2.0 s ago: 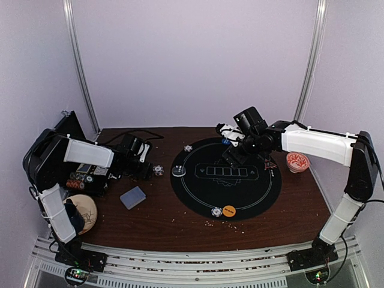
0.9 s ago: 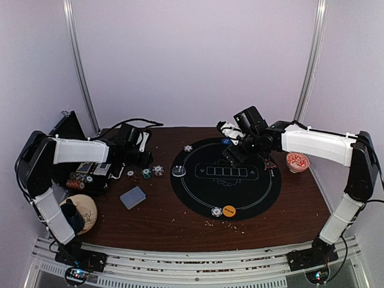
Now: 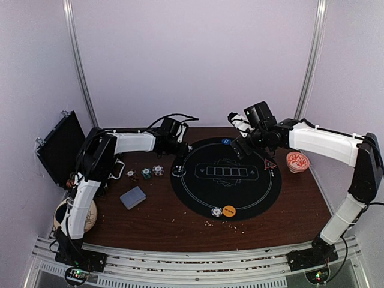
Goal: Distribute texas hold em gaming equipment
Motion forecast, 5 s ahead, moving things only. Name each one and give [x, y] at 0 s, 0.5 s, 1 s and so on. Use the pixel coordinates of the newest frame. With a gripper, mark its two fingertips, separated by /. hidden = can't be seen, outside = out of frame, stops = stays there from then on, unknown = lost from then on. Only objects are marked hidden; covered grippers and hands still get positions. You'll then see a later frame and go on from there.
left gripper: [183, 158]/[186, 149] [182, 158]/[185, 149] [182, 158]/[185, 149] [185, 159]/[188, 148] [184, 150]/[188, 138] [175, 151]/[178, 138] [153, 174]/[156, 162] [151, 178]/[153, 166] stops

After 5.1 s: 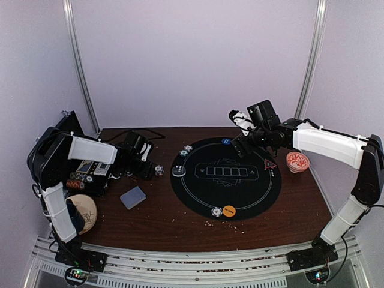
green poker chip: hidden hidden hidden hidden [146, 172] [146, 172] [146, 172] [146, 172] hidden hidden [205, 200]
left gripper: [148, 179]/[151, 167] [146, 178]/[152, 168] [144, 177]/[152, 169] [143, 178]/[150, 170] [142, 179]/[149, 171] [143, 178]/[149, 171] [143, 178]/[149, 171] [146, 179]/[153, 172] [162, 185]/[170, 177] [182, 195]/[191, 186] [199, 207]/[208, 197]

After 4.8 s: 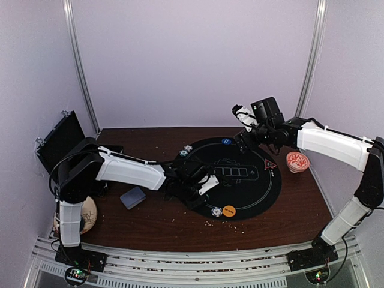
green poker chip: [205, 198] [206, 203] [206, 209] stops
left gripper: [199, 205]/[207, 196] [200, 210]/[209, 200] [200, 215]/[209, 206] [200, 216]/[210, 207] [200, 217]/[211, 207] [202, 221]/[213, 208] [185, 203]/[195, 191] [154, 182]/[160, 169] [145, 180]/[149, 166] [140, 179]/[143, 165] [137, 179]/[139, 166]

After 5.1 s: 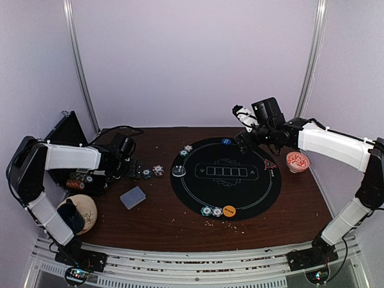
left gripper: [136, 179]/[139, 166] [137, 181]/[138, 168] [136, 182]/[138, 170] [135, 182]/[137, 169] [134, 181]/[136, 170] [134, 181]/[135, 170] [133, 179]/[135, 168] [147, 175]/[150, 164] [182, 180]/[185, 168] [210, 189]/[215, 178] [215, 192]/[222, 179]
right gripper: [235, 139]/[243, 153] [235, 139]/[243, 153] [235, 139]/[243, 153] [235, 139]/[243, 153] [235, 139]/[243, 153] [235, 139]/[243, 153] [235, 139]/[243, 153] [237, 137]/[245, 151] [245, 130]/[251, 145] [253, 122]/[259, 137] [250, 125]/[258, 140]

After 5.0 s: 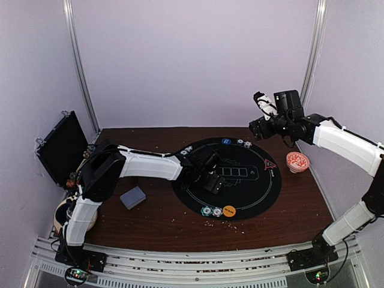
left gripper: [215, 192]/[222, 179] [187, 165]/[192, 148] [169, 174]/[174, 159] [152, 183]/[155, 171] [148, 186]/[151, 174] [148, 186]/[151, 174] [149, 187]/[153, 175] [149, 188]/[153, 175] [149, 188]/[154, 176] [151, 190]/[156, 177] [152, 192]/[157, 177]
right gripper: [250, 125]/[257, 140] [229, 155]/[237, 167] [217, 168]/[226, 178] [205, 181]/[214, 189] [206, 182]/[214, 189] [208, 181]/[217, 187] [209, 180]/[217, 186] [210, 179]/[219, 186] [215, 172]/[223, 179] [225, 150]/[232, 157] [229, 139]/[236, 146]

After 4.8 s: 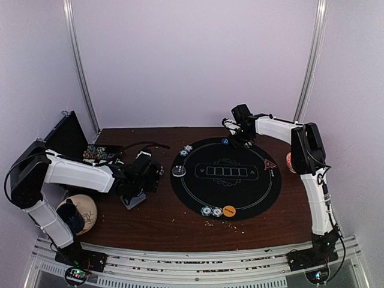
left gripper: [152, 191]/[157, 177] [154, 193]/[159, 177] [156, 193]/[161, 177] stops
right gripper: [229, 141]/[236, 148] [228, 134]/[235, 142] [227, 136]/[235, 143] [227, 139]/[235, 146] [227, 140]/[235, 146] [227, 140]/[235, 146] [227, 140]/[235, 146] [226, 138]/[234, 145] [223, 135]/[231, 142] [221, 135]/[229, 142] [220, 128]/[227, 137]

